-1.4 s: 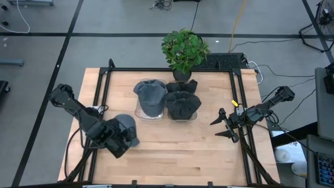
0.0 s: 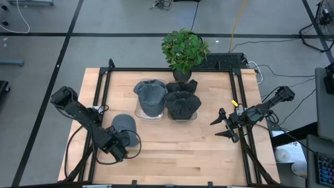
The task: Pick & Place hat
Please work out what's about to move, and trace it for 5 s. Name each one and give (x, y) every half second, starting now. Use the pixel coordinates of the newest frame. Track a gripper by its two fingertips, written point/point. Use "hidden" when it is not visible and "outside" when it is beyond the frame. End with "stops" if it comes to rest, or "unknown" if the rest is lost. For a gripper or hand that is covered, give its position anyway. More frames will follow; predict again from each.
blue-grey baseball cap: (125, 131) (125, 131) (125, 131) (127, 134) (133, 141) (142, 146) (154, 141) (166, 134) (166, 131) (161, 127) (155, 128)
robot's left gripper: (116, 140)/(118, 146) (115, 140)/(117, 146) (119, 143)/(120, 146) (120, 147)/(120, 148) (127, 150)/(127, 150) (135, 147)/(136, 148) (147, 141)/(147, 141) (161, 133)/(161, 133) (162, 128)/(162, 129) (153, 124)/(152, 124) (145, 126)/(145, 126)
robot's right gripper: (214, 135)/(210, 125) (214, 135)/(210, 125) (214, 135)/(210, 125) (214, 135)/(210, 125) (214, 135)/(210, 125) (214, 135)/(210, 125) (215, 132)/(211, 123) (222, 116)/(217, 109) (209, 121)/(207, 111) (189, 122)/(190, 111) (171, 118)/(173, 106)

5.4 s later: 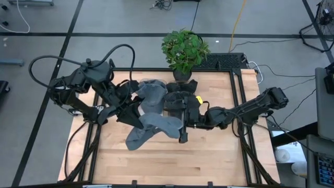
blue-grey baseball cap: (153, 130) (152, 126) (158, 124) (184, 110) (176, 110) (173, 110) (174, 110) (177, 114) (181, 115) (189, 111) (191, 110)
robot's left gripper: (144, 127)/(143, 127) (145, 126)/(144, 126) (146, 118)/(142, 121) (148, 105)/(139, 108) (162, 94)/(161, 94) (158, 101)/(159, 101) (159, 116)/(162, 116) (151, 113)/(157, 114) (153, 111)/(160, 112) (162, 109)/(168, 108) (168, 103)/(173, 100)
robot's right gripper: (163, 122)/(164, 110) (163, 119)/(163, 117) (174, 121)/(174, 121) (206, 103)/(206, 103) (199, 103)/(199, 103) (195, 102)/(195, 102) (195, 101)/(195, 101) (196, 104)/(196, 104) (201, 105)/(201, 105) (210, 98)/(210, 98) (210, 98)/(210, 98)

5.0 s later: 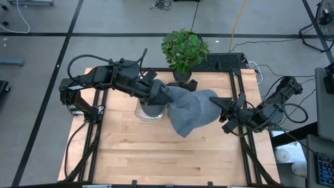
blue-grey baseball cap: (191, 110) (191, 110) (189, 112) (147, 95) (145, 98) (141, 99) (140, 92) (144, 93) (149, 96) stops
robot's left gripper: (168, 103)/(173, 100) (171, 99)/(171, 99) (167, 99)/(167, 99) (156, 82)/(156, 82) (148, 89)/(148, 89) (138, 92)/(138, 92) (133, 86)/(133, 86) (140, 87)/(140, 87) (143, 90)/(143, 90) stops
robot's right gripper: (210, 98)/(210, 98) (209, 99)/(209, 99) (209, 101)/(210, 99) (217, 119)/(219, 114) (217, 119)/(219, 114) (215, 119)/(216, 114) (218, 126)/(217, 122) (217, 124)/(216, 121) (224, 114)/(223, 111) (225, 107)/(225, 104) (221, 113)/(222, 110)

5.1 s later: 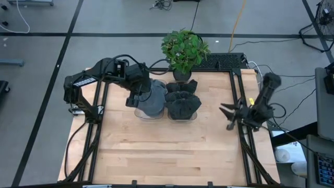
blue-grey baseball cap: (149, 96) (149, 96) (149, 96) (149, 94) (150, 93) (150, 93) (150, 105) (147, 112) (149, 108) (150, 104) (150, 104)
robot's left gripper: (145, 91)/(145, 92) (145, 92)/(145, 92) (145, 92)/(144, 92) (143, 92)/(143, 92) (144, 86)/(144, 86) (144, 86)/(144, 87) (144, 101)/(144, 101) (143, 106)/(143, 106) (144, 90)/(144, 90) (146, 99)/(146, 99) (149, 96)/(148, 98)
robot's right gripper: (220, 108)/(221, 105) (225, 89)/(227, 86) (224, 87)/(227, 85) (219, 93)/(221, 91) (208, 118)/(208, 115) (207, 121)/(207, 119) stops

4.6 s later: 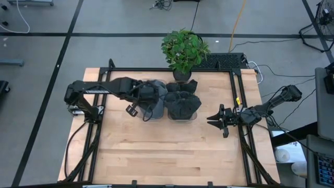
robot's left gripper: (146, 100)/(146, 100) (151, 92)/(149, 96) (147, 99)/(146, 108) (146, 110)/(146, 113) (149, 106)/(149, 107) (154, 95)/(154, 96) (153, 95)/(153, 95) (144, 107)/(144, 108) (134, 117)/(134, 117) (134, 103)/(134, 103) (134, 100)/(134, 100)

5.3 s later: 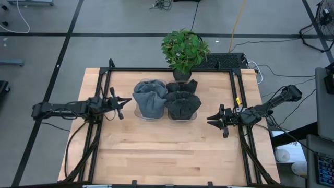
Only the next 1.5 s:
robot's left gripper: (132, 99)/(132, 99) (129, 97)/(129, 97) (128, 93)/(129, 95) (128, 93)/(129, 95)

